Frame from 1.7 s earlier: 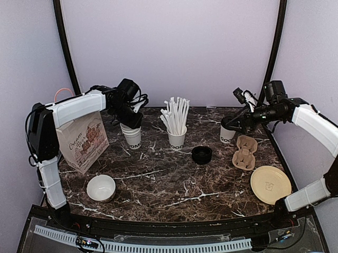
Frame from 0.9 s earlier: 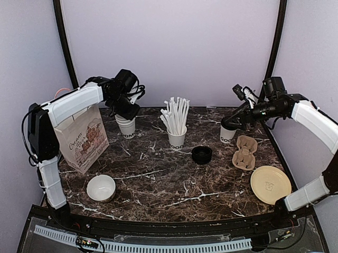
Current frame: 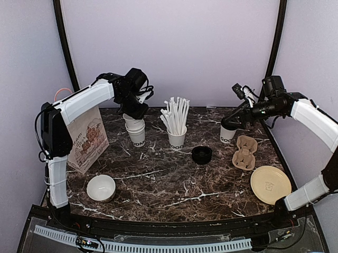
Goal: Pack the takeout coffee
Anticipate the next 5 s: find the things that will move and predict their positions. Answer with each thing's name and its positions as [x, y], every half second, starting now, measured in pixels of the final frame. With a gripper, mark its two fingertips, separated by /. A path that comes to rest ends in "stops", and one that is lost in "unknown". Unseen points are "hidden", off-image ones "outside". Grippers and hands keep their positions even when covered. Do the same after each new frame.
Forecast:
white paper cup: [135, 126] [131, 116] [132, 108] [156, 145] [174, 179] stops
robot's left gripper: [141, 118]/[142, 118] [144, 114]/[144, 115] [133, 87]/[133, 88] [158, 160]/[158, 161] [180, 185]/[180, 185] [178, 185]/[178, 192] [176, 158]/[178, 176] [160, 140]/[168, 155] [157, 142]/[165, 156] stops
robot's right gripper: [226, 122]/[232, 113] [226, 122]/[232, 113] [227, 126]/[233, 117] [227, 131]/[233, 122] [220, 147]/[224, 136] [217, 151]/[220, 140] [217, 153]/[216, 142] [211, 155]/[209, 144] [208, 160]/[207, 153] [208, 157]/[208, 155] [207, 156]/[206, 151]

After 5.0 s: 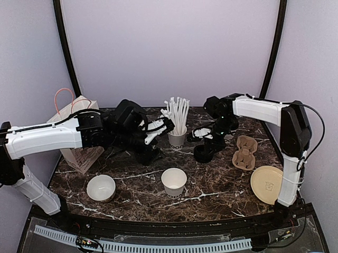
black cup lid: [203, 151] [204, 152] [205, 151] [205, 145] [199, 115] [197, 107] [197, 107] [194, 112] [192, 118] [181, 148] [175, 170]
robot's left gripper: [157, 144]/[165, 158] [157, 144]/[165, 158] [158, 144]/[165, 158] [158, 144]/[165, 158] [156, 114]/[169, 138] [177, 98]/[192, 122] [187, 97]/[201, 120] [190, 101]/[202, 119] [186, 110]/[195, 129] [174, 143]/[178, 161] [172, 162]/[174, 180]
robot's right gripper: [207, 156]/[206, 151] [208, 159]/[207, 155] [208, 158]/[208, 156] [208, 153]/[208, 152] [204, 115]/[204, 115] [203, 112]/[203, 112] [203, 110]/[203, 110] [203, 110]/[202, 110] [218, 115]/[215, 112] [216, 133]/[218, 129] [209, 148]/[209, 144]

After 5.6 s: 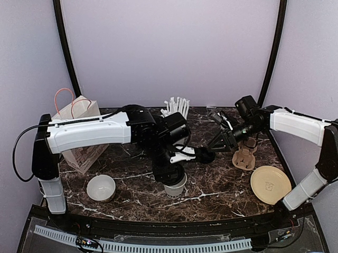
stack of black lids: [205, 155] [205, 155] [205, 155] [205, 155] [205, 155] [205, 155] [206, 154] [208, 152] stops
robot's left gripper: [170, 165]/[172, 182] [173, 166]/[175, 183] [178, 160]/[181, 184] [155, 140]/[168, 153] [165, 161]/[175, 166] [167, 168]/[174, 172] [168, 170]/[174, 173] [168, 169]/[173, 172] [164, 161]/[173, 168] [156, 161]/[166, 166] [156, 175]/[164, 177]
robot's right gripper: [208, 150]/[209, 146] [208, 151]/[209, 147] [208, 152]/[209, 148] [207, 166]/[208, 165] [193, 176]/[193, 176] [190, 177]/[191, 177] [190, 177]/[191, 178] [189, 176]/[191, 177] [189, 173]/[191, 171] [192, 169]/[194, 165] [190, 171]/[191, 168]

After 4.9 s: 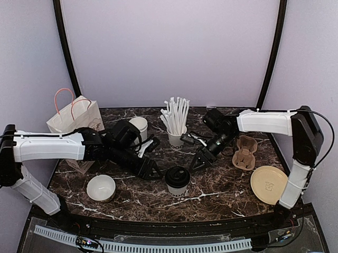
white paper cup: [177, 183] [177, 183] [177, 183] [178, 182] [178, 182] [178, 182] [178, 182] [178, 182] [188, 167] [212, 128] [212, 126]
black cup lid: [177, 176] [177, 176] [177, 176] [178, 176] [178, 176] [178, 176] [178, 176] [178, 176] [188, 160] [214, 121] [213, 118]
robot's left gripper: [154, 175]/[162, 178] [162, 178]/[168, 179] [163, 180]/[168, 181] [160, 175]/[168, 178] [153, 131]/[167, 141] [137, 103]/[156, 112] [134, 103]/[153, 112] stops
robot's right gripper: [190, 171]/[191, 168] [189, 174]/[190, 172] [188, 175]/[189, 175] [187, 172]/[189, 170] [197, 159]/[197, 146] [182, 186]/[174, 164] [179, 184]/[172, 164] [179, 184]/[174, 167] [190, 167]/[187, 153] [211, 124]/[216, 114] [210, 121]/[216, 112]

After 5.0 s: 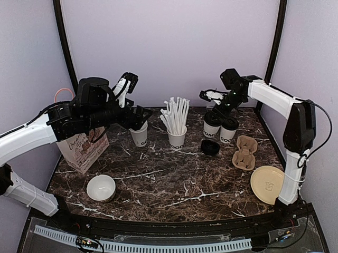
printed paper bag with orange handles: [79, 135] [79, 135] [79, 135] [79, 135] [79, 135] [81, 134] [80, 115] [100, 83] [145, 120] [154, 135] [160, 150]
robot's left gripper: [133, 103]/[152, 112] [130, 100]/[149, 109] [99, 74]/[122, 82] [45, 82]/[65, 81] [49, 108]/[68, 108] [65, 110]/[69, 110] [69, 95]/[70, 95] [73, 56]/[73, 56] [123, 83]/[123, 83] [161, 133]/[161, 133] [164, 137]/[164, 137]
robot's right gripper: [210, 121]/[216, 112] [209, 124]/[216, 115] [209, 119]/[219, 108] [213, 119]/[222, 108] [214, 125]/[222, 114] [216, 127]/[224, 116] [217, 127]/[225, 116] [229, 119]/[241, 110] [250, 153]/[262, 146] [251, 161]/[262, 154] [258, 152]/[268, 147]

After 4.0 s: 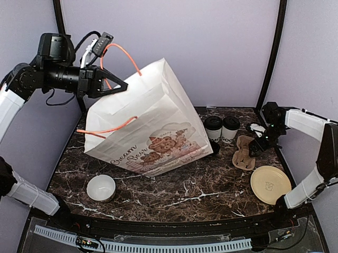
printed paper bag with orange handles: [148, 122] [154, 136] [161, 151] [167, 165] stops
brown cardboard cup carrier: [245, 153] [248, 152] [251, 150] [254, 149] [254, 149] [254, 149] [254, 149] [255, 148] [257, 145] [254, 105] [221, 79]
robot's left gripper: [126, 87]/[126, 87] [162, 134]/[162, 134] [164, 137]/[164, 137] [165, 133]/[167, 139] [164, 126]/[169, 136] [162, 124]/[167, 135] [162, 127]/[166, 135] [161, 126]/[165, 135] [160, 126]/[164, 135] [156, 118]/[161, 127] [155, 115]/[159, 121]
robot's right gripper: [250, 155]/[263, 147] [250, 161]/[262, 154] [258, 151]/[269, 146] [263, 144]/[272, 139] [252, 150]/[257, 146] [252, 149]/[258, 144] [252, 149]/[256, 146] [252, 149]/[256, 146] [253, 149]/[256, 146] [250, 107]/[253, 104] [223, 82]/[221, 77]

